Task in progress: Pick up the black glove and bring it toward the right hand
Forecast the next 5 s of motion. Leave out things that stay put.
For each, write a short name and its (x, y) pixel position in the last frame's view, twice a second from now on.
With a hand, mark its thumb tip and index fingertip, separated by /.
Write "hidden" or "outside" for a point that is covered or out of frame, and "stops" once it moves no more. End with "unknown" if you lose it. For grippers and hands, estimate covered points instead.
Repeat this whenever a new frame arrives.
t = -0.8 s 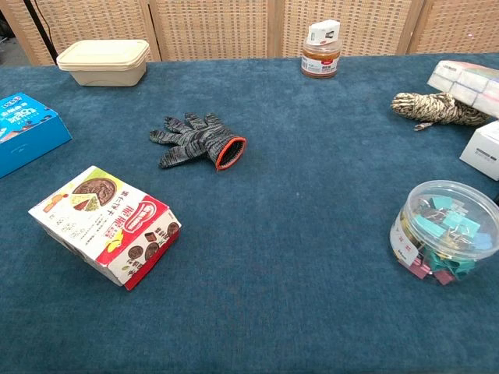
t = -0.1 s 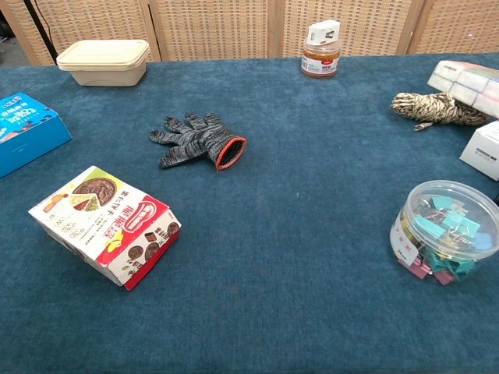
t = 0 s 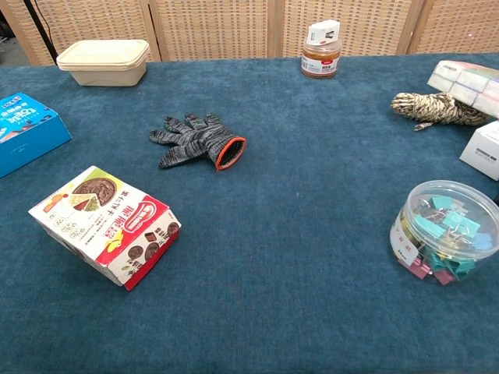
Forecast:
black knit glove with orange cuff: (199, 141) (199, 141) (199, 141) (199, 141) (199, 141) (188, 134) (197, 100) (242, 71) (270, 72) (292, 80) (302, 75)
left robot hand: outside (108, 135)/(169, 70) (147, 148)/(210, 93) (179, 160)/(242, 115) (184, 162)/(234, 132) (179, 144)/(211, 119) (190, 109)/(221, 83) (233, 78)/(268, 49) (263, 81)/(300, 49) (287, 90)/(324, 56) (296, 85)/(335, 51)
right robot hand: outside outside outside outside outside outside outside (497, 148)/(437, 49) (456, 165)/(390, 65) (406, 182)/(338, 82) (393, 177)/(330, 73)

